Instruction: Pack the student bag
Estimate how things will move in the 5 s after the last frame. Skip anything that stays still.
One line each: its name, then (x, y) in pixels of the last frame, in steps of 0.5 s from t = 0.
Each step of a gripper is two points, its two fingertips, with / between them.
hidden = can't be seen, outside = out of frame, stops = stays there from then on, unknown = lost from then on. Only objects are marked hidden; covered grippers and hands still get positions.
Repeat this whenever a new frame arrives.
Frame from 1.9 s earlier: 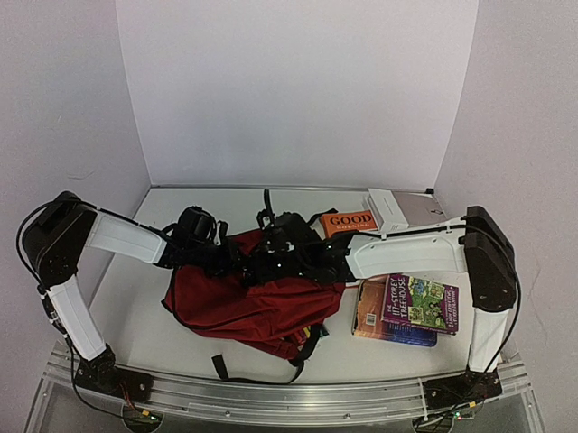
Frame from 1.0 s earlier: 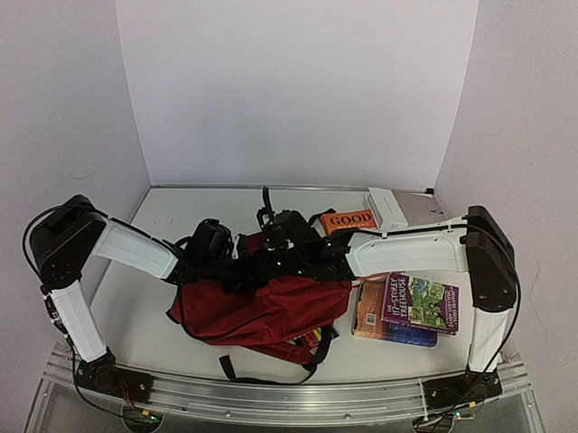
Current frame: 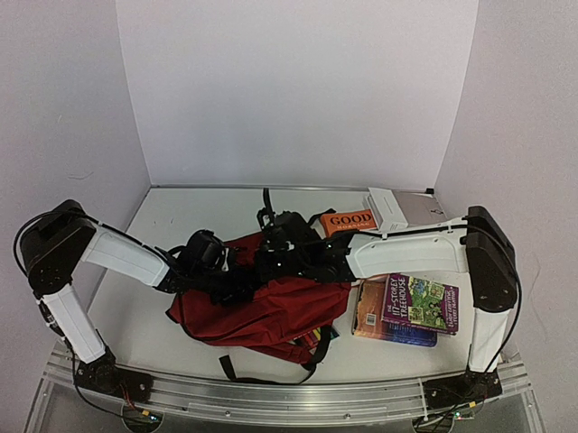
red backpack: (261, 297) (263, 295) (266, 292) (267, 290) (267, 290) (267, 290) (265, 285) (251, 256) (237, 228) (252, 257) (262, 289)
pack of colored markers: (302, 332) (301, 331) (300, 329) (301, 328) (301, 328) (301, 328) (297, 330) (276, 339) (255, 348) (251, 350) (253, 353)
robot's left gripper: (248, 296)/(261, 289) (271, 288)/(276, 285) (279, 284)/(286, 281) (252, 273)/(273, 265) (190, 293)/(222, 281) (168, 305)/(203, 294) (182, 313)/(196, 308) (180, 173)/(180, 173) (191, 145)/(191, 145) (201, 171)/(201, 171) (168, 250)/(189, 241)
robot's right gripper: (258, 261)/(259, 260) (259, 260)/(259, 260) (263, 256)/(264, 256) (275, 257)/(275, 257) (277, 261)/(278, 261) (276, 262)/(277, 262) (274, 264)/(275, 263) (264, 248)/(265, 248) (263, 227)/(264, 227) (276, 235)/(276, 235) (278, 284)/(279, 284)

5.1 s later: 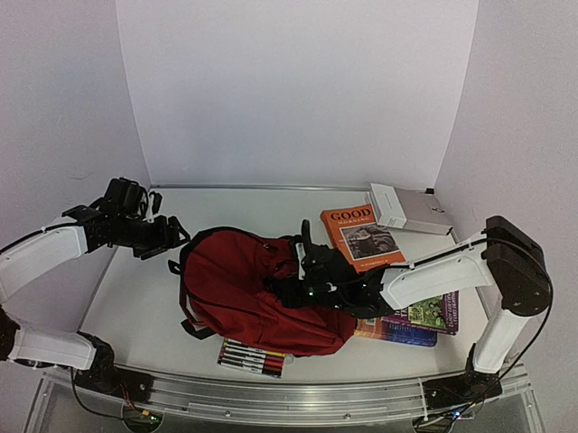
red backpack: (263, 293) (265, 295) (270, 298) (270, 290) (268, 271) stops
pack of colored markers: (253, 354) (253, 354) (256, 354) (257, 355) (257, 355) (257, 355) (257, 355) (257, 355) (261, 350) (276, 329) (288, 311)
robot's left gripper: (168, 248)/(189, 239) (251, 283)/(268, 281) (266, 314)/(268, 314) (251, 303)/(252, 303) (230, 265)/(234, 264) (209, 277)/(231, 267) (198, 288)/(221, 276) (198, 290)/(221, 278) (198, 290)/(222, 279) (202, 285)/(225, 277) (235, 258)/(246, 259)
robot's right gripper: (278, 285)/(279, 285) (284, 286)/(284, 286) (289, 286)/(290, 286) (283, 268)/(284, 268) (271, 236)/(283, 236) (278, 270)/(300, 270) (298, 339)/(309, 342) (294, 357)/(304, 359) (291, 362)/(297, 363) (289, 350)/(289, 350) (271, 304)/(271, 304)

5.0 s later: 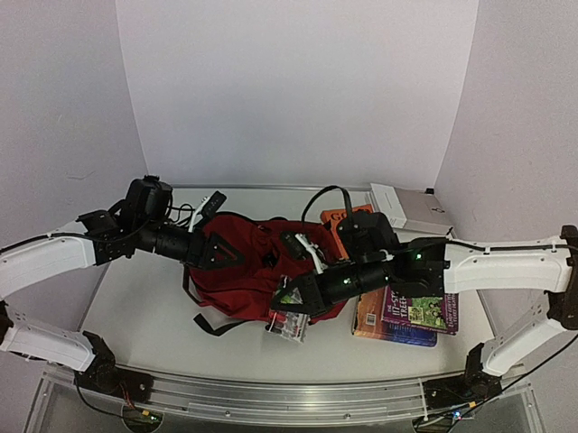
pack of colored markers: (289, 311) (269, 312) (260, 309) (267, 298) (263, 309) (268, 300) (247, 332) (233, 354) stops
robot's left gripper: (232, 260)/(245, 260) (258, 267)/(252, 273) (270, 277)/(260, 284) (276, 274)/(264, 281) (270, 273)/(265, 277) (254, 283)/(254, 284) (249, 275)/(249, 275) (232, 273)/(241, 273) (201, 281)/(220, 269) (201, 285)/(220, 271) (201, 286)/(220, 272)
robot's right gripper: (272, 307)/(272, 307) (260, 275)/(260, 275) (269, 266)/(269, 266) (269, 266)/(269, 266) (274, 258)/(274, 258) (278, 251)/(278, 251) (277, 233)/(287, 231) (285, 256)/(302, 254) (259, 321)/(276, 312) (270, 351)/(284, 350) (265, 360)/(277, 361)

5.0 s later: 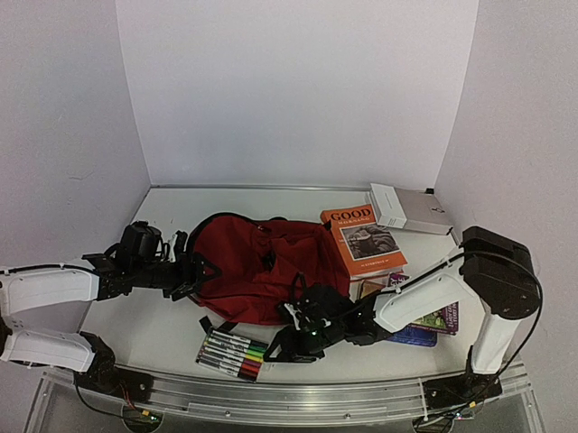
pack of colored markers: (233, 354) (231, 354) (235, 345) (249, 290) (273, 235) (266, 231) (271, 231) (273, 240) (261, 241) (229, 232) (214, 228)
robot's left gripper: (201, 286)/(220, 272) (200, 287)/(220, 274) (198, 277)/(219, 267) (204, 243)/(221, 243) (219, 218)/(227, 229) (242, 218)/(255, 238) (256, 217)/(262, 228) (262, 226)/(263, 228) (256, 234)/(258, 235) (220, 226)/(222, 225) (205, 220)/(208, 218)
robot's right gripper: (265, 359)/(277, 360) (261, 365)/(268, 366) (259, 348)/(259, 348) (253, 275)/(253, 275) (263, 212)/(263, 212) (259, 205)/(259, 205) (256, 202)/(256, 202) (258, 201)/(258, 201) (275, 203)/(300, 213) (333, 260)/(361, 271) (325, 295)/(332, 297)

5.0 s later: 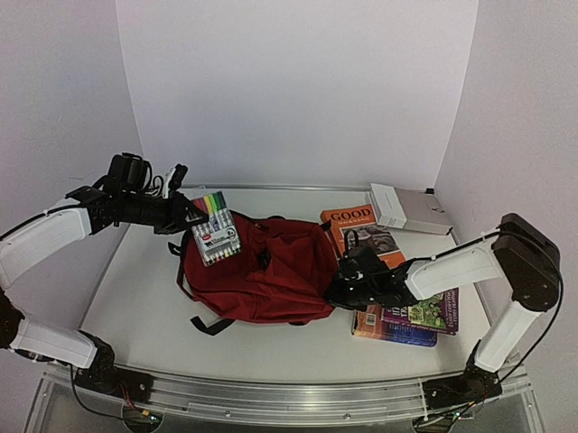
red backpack: (259, 269) (256, 248) (257, 248) (258, 248) (267, 257) (272, 264) (276, 271) (278, 272) (284, 273) (289, 274) (293, 273)
pack of colored markers: (214, 228) (204, 228) (200, 227) (196, 225) (195, 225) (200, 226) (205, 227) (203, 226) (201, 226) (206, 227) (228, 236)
orange Good Morning book: (363, 240) (363, 240) (363, 240) (364, 240) (370, 239) (373, 239) (375, 238) (376, 238) (380, 238) stops
robot's left gripper: (205, 220)/(207, 219) (193, 220)/(196, 218) (188, 217)/(191, 216) (185, 218)/(188, 216) (184, 217)/(186, 215) (198, 222)/(200, 221) (197, 220)/(199, 218) (192, 213)/(194, 212) (192, 218)/(194, 217) (194, 219)/(196, 217) (221, 226)/(223, 224)
robot's right gripper: (325, 294)/(330, 296) (320, 243)/(326, 244) (274, 238)/(309, 237) (258, 267)/(278, 265) (304, 290)/(305, 290) (308, 282)/(336, 279) (266, 269)/(295, 265) (261, 263)/(287, 259) (290, 260)/(314, 255) (294, 265)/(323, 257) (286, 251)/(317, 240)

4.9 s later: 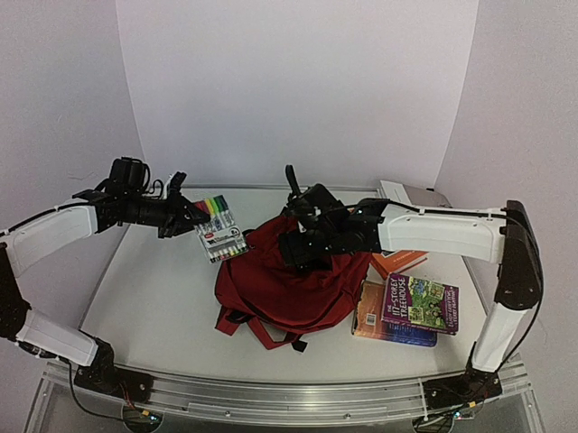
red backpack: (293, 273) (293, 273) (292, 273) (292, 273) (293, 274) (296, 275) (296, 276) (293, 279) (292, 283) stops
pack of colored markers: (219, 229) (250, 256) (269, 274) (277, 282) (283, 284) (292, 282) (298, 279) (300, 276) (303, 273) (304, 272) (301, 277)
robot's left gripper: (208, 221)/(209, 219) (242, 245)/(244, 242) (259, 274)/(261, 271) (268, 277)/(270, 274) (275, 279)/(277, 276) (282, 275)/(284, 272) (294, 272)/(296, 269) (290, 267)/(292, 264) (293, 263)/(295, 260) (297, 262)/(299, 259) (292, 263)/(298, 254)
robot's right gripper: (282, 250)/(315, 240) (303, 256)/(328, 243) (302, 251)/(303, 250) (300, 252)/(300, 251) (298, 252)/(299, 252) (297, 260)/(298, 260) (303, 262)/(304, 262) (306, 266)/(307, 266) (309, 263)/(310, 263) (309, 263)/(310, 263) (301, 269)/(302, 269)

